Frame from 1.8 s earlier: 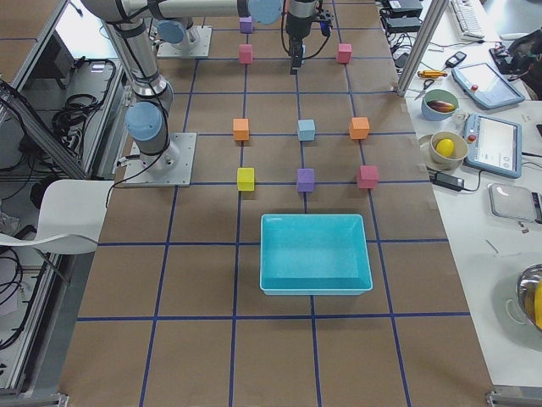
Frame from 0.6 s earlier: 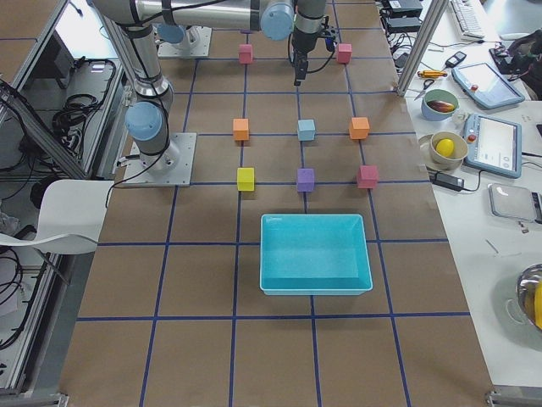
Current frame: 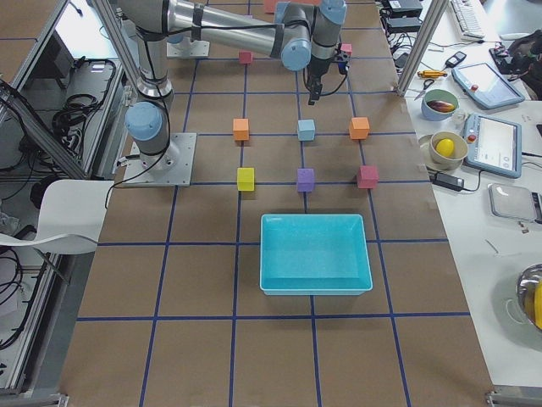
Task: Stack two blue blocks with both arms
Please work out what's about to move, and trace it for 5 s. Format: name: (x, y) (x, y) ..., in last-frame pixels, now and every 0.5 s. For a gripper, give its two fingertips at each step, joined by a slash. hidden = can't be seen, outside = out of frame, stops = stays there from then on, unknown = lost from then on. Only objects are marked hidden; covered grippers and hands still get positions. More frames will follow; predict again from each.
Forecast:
light blue block: (306, 130) (306, 130) (306, 130) (307, 129) (311, 124) (315, 110) (319, 96) (321, 90) stops
robot's right gripper: (313, 98)/(315, 114) (309, 114)/(311, 130) (306, 118)/(308, 134) (307, 124)/(308, 133) (317, 114)/(318, 122) (326, 93)/(327, 101) (325, 84)/(325, 91) (324, 82)/(324, 89) stops

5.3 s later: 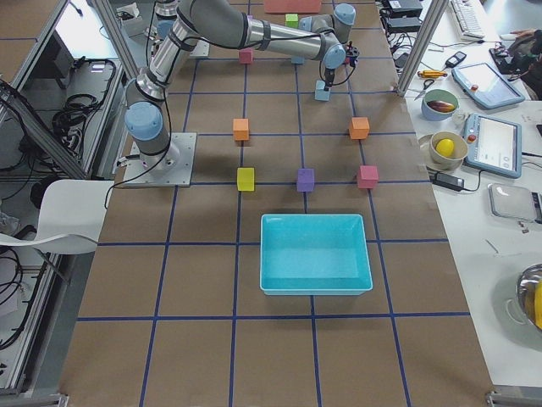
light blue block: (298, 54) (298, 54) (298, 54) (298, 54) (298, 54) hidden hidden hidden hidden (328, 73) (325, 75)
robot's left gripper: outside outside (293, 2)/(294, 13) (295, 25)/(296, 36) (299, 37)/(300, 49) (299, 44)/(299, 56) (301, 47)/(301, 54) (312, 45)/(313, 51) (321, 54)/(322, 60) (329, 67)/(329, 73) (326, 69)/(326, 76)
robot's right gripper: (327, 76)/(326, 90) (334, 73)/(333, 88) (334, 65)/(334, 82) (312, 57)/(313, 75) (303, 52)/(302, 69) (300, 53)/(300, 69) stops

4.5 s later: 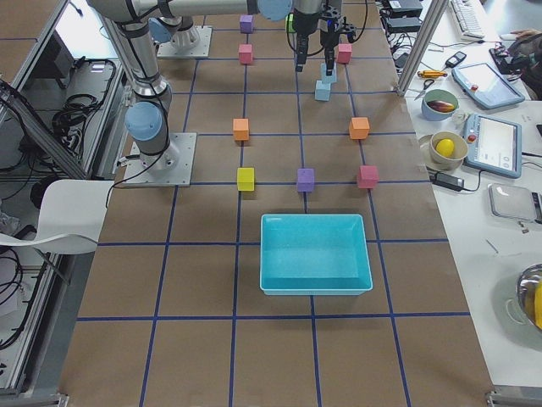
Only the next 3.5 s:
robot's left gripper: (328, 67)/(329, 73) (326, 69)/(327, 76) (324, 70)/(325, 78) (323, 65)/(325, 78) (319, 38)/(322, 50) (299, 4)/(303, 14) outside/(286, 8) outside

